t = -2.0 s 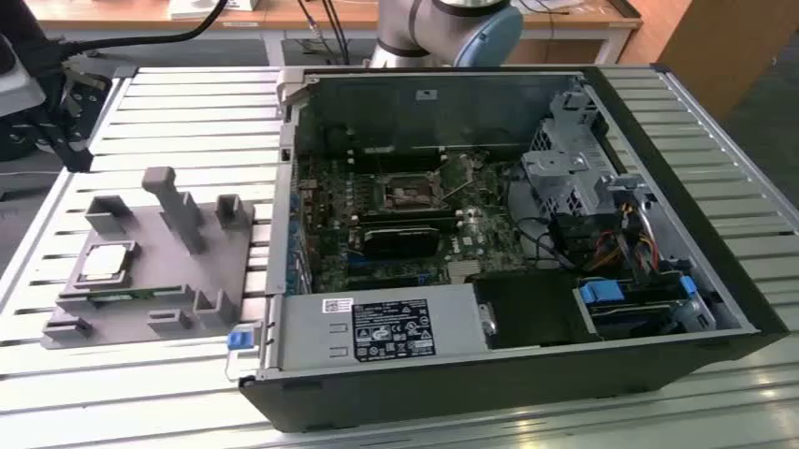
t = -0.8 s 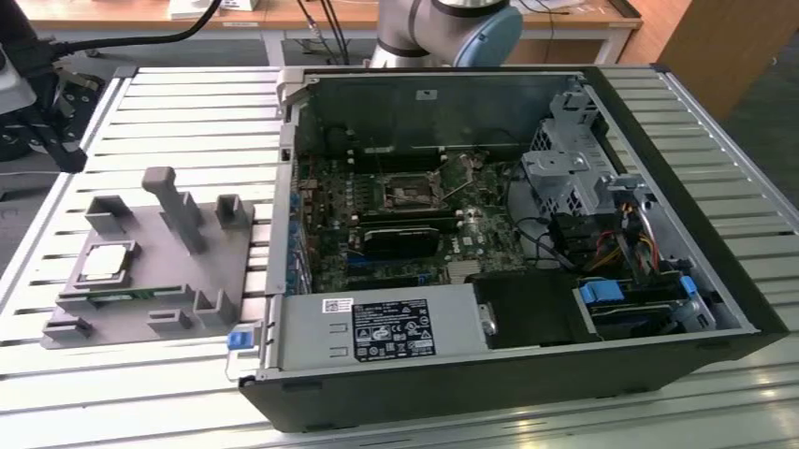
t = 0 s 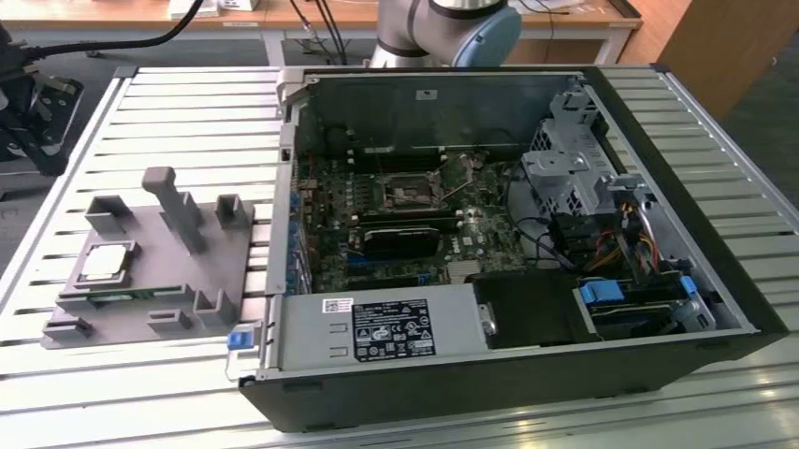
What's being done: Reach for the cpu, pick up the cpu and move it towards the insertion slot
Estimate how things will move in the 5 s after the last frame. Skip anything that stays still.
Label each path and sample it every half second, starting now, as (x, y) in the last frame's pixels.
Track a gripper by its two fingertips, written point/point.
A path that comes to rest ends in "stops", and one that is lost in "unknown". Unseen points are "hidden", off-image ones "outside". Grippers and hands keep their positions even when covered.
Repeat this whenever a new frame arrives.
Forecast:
gripper: (63, 164)/(62, 164) (49, 166)/(48, 166) (45, 167)/(44, 167) (54, 170)/(39, 171) (68, 175)/(29, 177) (80, 181)/(23, 184) (88, 186)/(17, 190) (87, 193)/(17, 197) (87, 200)/(17, 203) (89, 205)/(20, 208) (92, 209)/(24, 213)

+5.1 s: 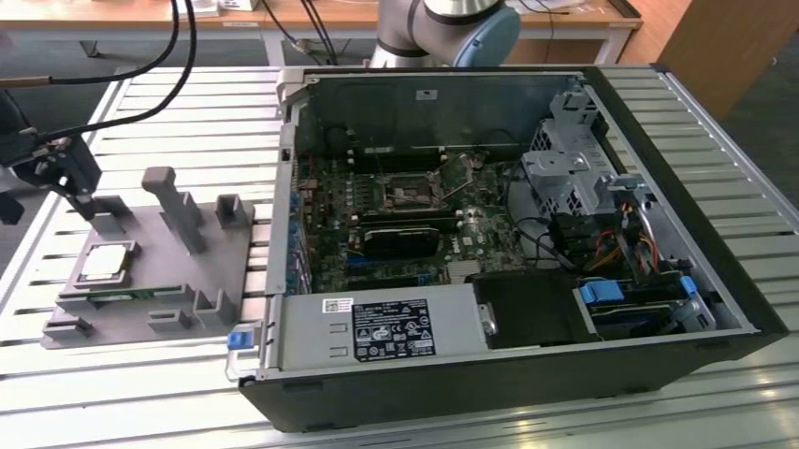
gripper: (92, 209)/(24, 213) (92, 213)/(25, 216) (93, 214)/(19, 219) (93, 217)/(20, 222) (97, 223)/(25, 227) (99, 229)/(28, 233) (101, 232)/(30, 236) (103, 233)/(32, 238) (105, 235)/(35, 239) (109, 237)/(39, 241) (114, 241)/(45, 245)

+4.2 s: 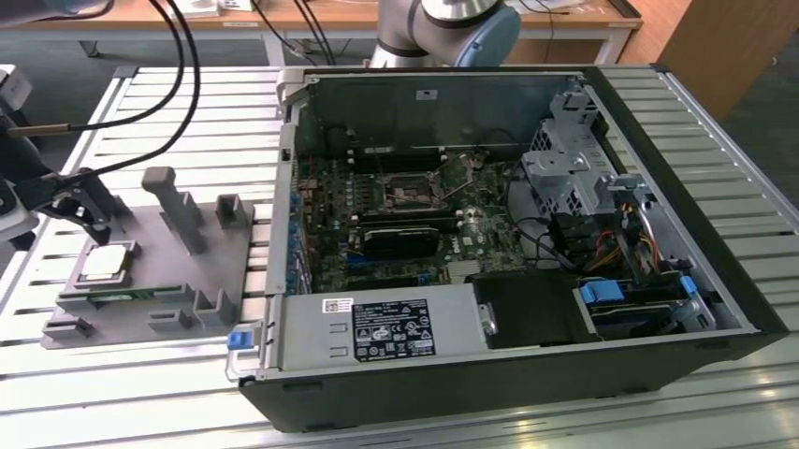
gripper: (107, 235)/(37, 240) (111, 238)/(41, 243) (116, 243)/(48, 247) (122, 246)/(55, 251) (125, 249)/(59, 254) (128, 251)/(63, 256) (131, 251)/(66, 256) (131, 252)/(67, 257) (130, 254)/(73, 258) stops

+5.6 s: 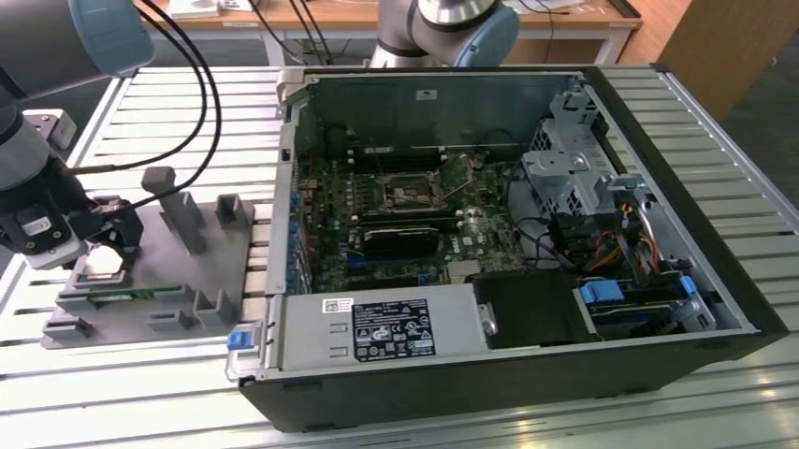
silver square CPU: (105, 261) (105, 261) (105, 261) (102, 259) (102, 259) (100, 257) (96, 253) (93, 251) (91, 248) stops
gripper: (134, 256)/(79, 260) (135, 256)/(80, 260) (137, 255)/(83, 259) (132, 257)/(91, 260) (130, 257)/(93, 260) (128, 254)/(90, 257) (125, 250)/(86, 253) (121, 246)/(82, 248) stops

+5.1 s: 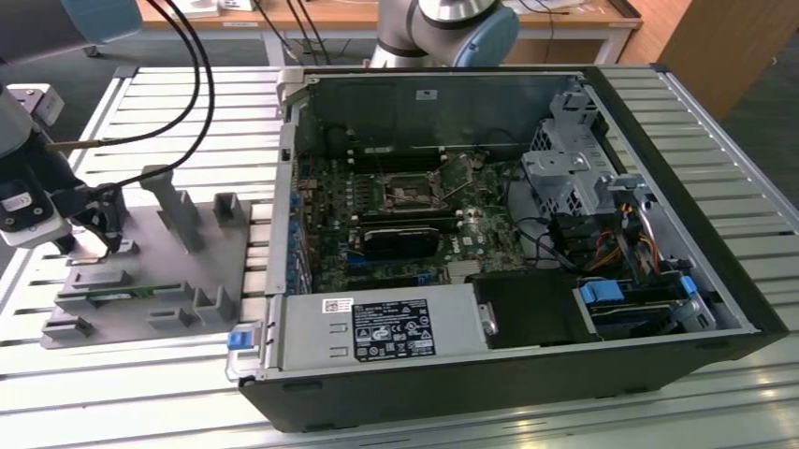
silver square CPU: (89, 246) (87, 244) (85, 242) (82, 239) (81, 237) (79, 236) (77, 233) (75, 231) (74, 229) stops
gripper: (118, 242)/(78, 245) (117, 241)/(77, 243) (115, 238)/(74, 241) (112, 236)/(72, 238) (110, 233)/(69, 235) (108, 231)/(67, 233) (107, 229)/(66, 232) (106, 228)/(64, 230) (104, 226)/(62, 228) stops

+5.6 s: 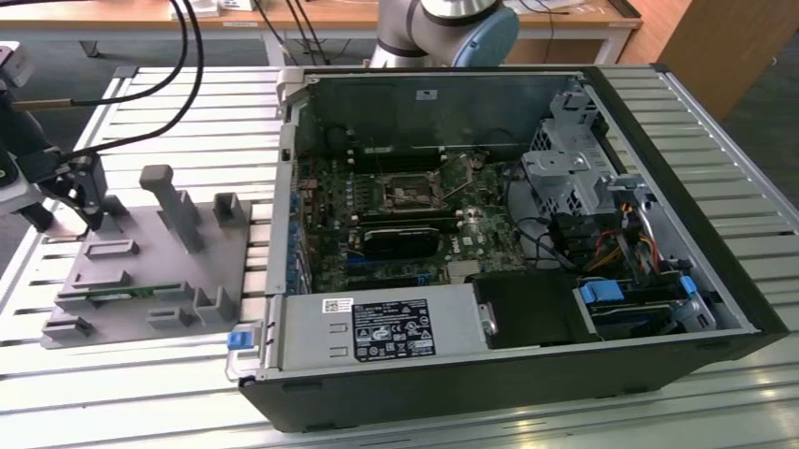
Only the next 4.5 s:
silver square CPU: (67, 224) (66, 222) (64, 221) (62, 218) (60, 216) (58, 214) (56, 212) (55, 211) stops
gripper: (99, 220)/(56, 222) (97, 217)/(54, 219) (96, 216)/(52, 218) (93, 213)/(50, 216) (92, 211)/(48, 214) (90, 209)/(45, 211) (88, 207)/(43, 209) (87, 206)/(42, 208) (85, 204)/(40, 207) (83, 201)/(37, 203)

